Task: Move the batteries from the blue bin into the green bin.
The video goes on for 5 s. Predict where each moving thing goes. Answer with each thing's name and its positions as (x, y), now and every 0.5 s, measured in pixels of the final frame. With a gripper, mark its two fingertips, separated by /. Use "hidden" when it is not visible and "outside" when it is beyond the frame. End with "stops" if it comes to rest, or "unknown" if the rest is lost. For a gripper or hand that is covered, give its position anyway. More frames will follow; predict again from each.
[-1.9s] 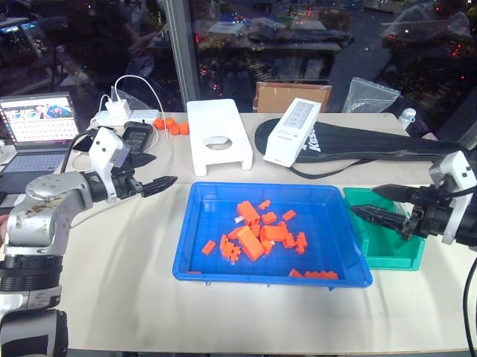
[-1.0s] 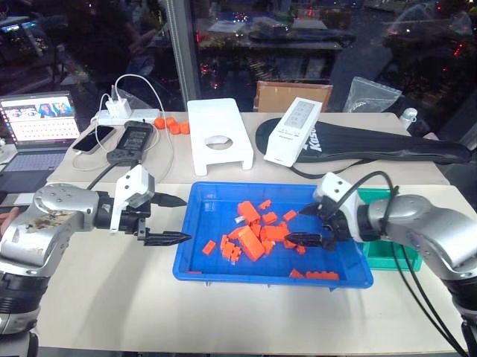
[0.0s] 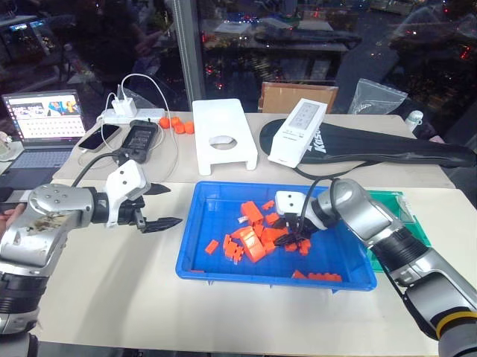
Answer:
silver battery: hidden (272, 237) (272, 237) (272, 237) (272, 237) (282, 235) (277, 232) (269, 230) (265, 230) (263, 231) (260, 232)
large orange block: (276, 235) (298, 213) (310, 222) (310, 222) (310, 222) (310, 222) (308, 222) (312, 222) stops
left gripper: (171, 190)/(183, 220) (185, 188)/(193, 217) (196, 187)/(205, 217) (195, 192)/(204, 222) (194, 198)/(203, 229) (200, 203)/(207, 237) (209, 207)/(213, 241) (208, 212)/(213, 245) (206, 213)/(211, 245) stops
right gripper: (271, 225)/(274, 243) (297, 204)/(296, 222) (306, 201)/(301, 228) (281, 214)/(285, 245) (264, 222)/(273, 251) (272, 230)/(273, 238) (283, 221)/(286, 239) (273, 220)/(281, 245) (267, 218)/(273, 243) (263, 215)/(265, 239) (264, 221)/(264, 236)

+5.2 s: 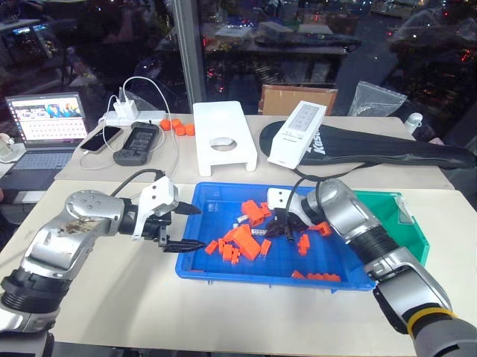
silver battery: (259, 232) (305, 214) (367, 201) (372, 231) hidden (380, 226) hidden hidden hidden (380, 226) (380, 226)
silver battery: (237, 232) (239, 232) (237, 232) (235, 232) (236, 232) (238, 233) (239, 233) (238, 233) (238, 233) (238, 233) (247, 242)
curved orange block: (247, 243) (248, 243) (246, 243) (244, 243) (244, 243) (247, 238) (257, 217) (286, 225) (282, 225) hidden hidden
left gripper: (202, 213)/(207, 245) (214, 207)/(218, 239) (228, 195)/(231, 228) (220, 206)/(222, 238) (207, 213)/(209, 246) (204, 213)/(206, 246) (206, 213)/(208, 245) (209, 213)/(210, 246) (207, 214)/(209, 247) (205, 217)/(207, 250) (204, 218)/(206, 252)
right gripper: (266, 226)/(265, 236) (312, 211)/(310, 219) (380, 194)/(373, 203) (348, 205)/(338, 223) (270, 204)/(258, 229) (245, 216)/(229, 238) (263, 205)/(247, 223) (281, 200)/(266, 217) (265, 198)/(247, 218) (242, 216)/(227, 237) (237, 226)/(229, 238)

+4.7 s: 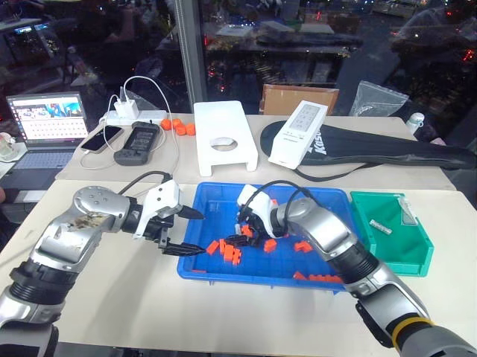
silver battery: (238, 233) (253, 248) (254, 247) (252, 247) (257, 237) (262, 227) (353, 213) (383, 230) (374, 234) hidden hidden
left gripper: (204, 218)/(206, 251) (203, 219)/(205, 252) (204, 219)/(206, 252) (209, 219)/(209, 252) (207, 220)/(208, 253) (206, 221)/(207, 254) (227, 195)/(230, 226) (232, 180)/(237, 211) (214, 180)/(222, 210) (201, 190)/(209, 221) (193, 196)/(202, 228)
right gripper: (238, 219)/(224, 240) (237, 231)/(233, 236) (250, 219)/(244, 231) (253, 233)/(250, 266) (255, 225)/(253, 253) (256, 217)/(256, 241) (348, 204)/(340, 223) (387, 203)/(372, 225) (342, 178)/(330, 205) (278, 196)/(275, 220) (238, 210)/(241, 230)

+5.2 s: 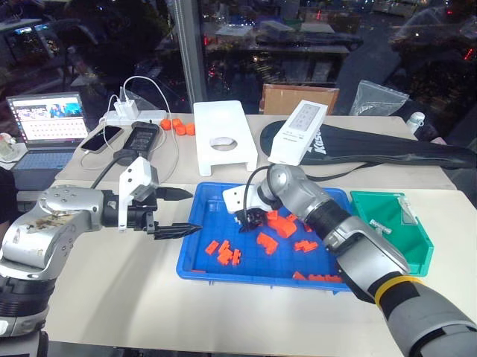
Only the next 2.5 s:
left gripper: (194, 196)/(203, 228) (196, 198)/(205, 230) (221, 184)/(226, 216) (230, 172)/(238, 203) (239, 160)/(250, 190) (238, 145)/(250, 177)
right gripper: (236, 214)/(239, 231) (226, 212)/(227, 217) (264, 187)/(262, 196) (324, 188)/(311, 197) (384, 188)/(359, 199) (422, 171)/(389, 180)

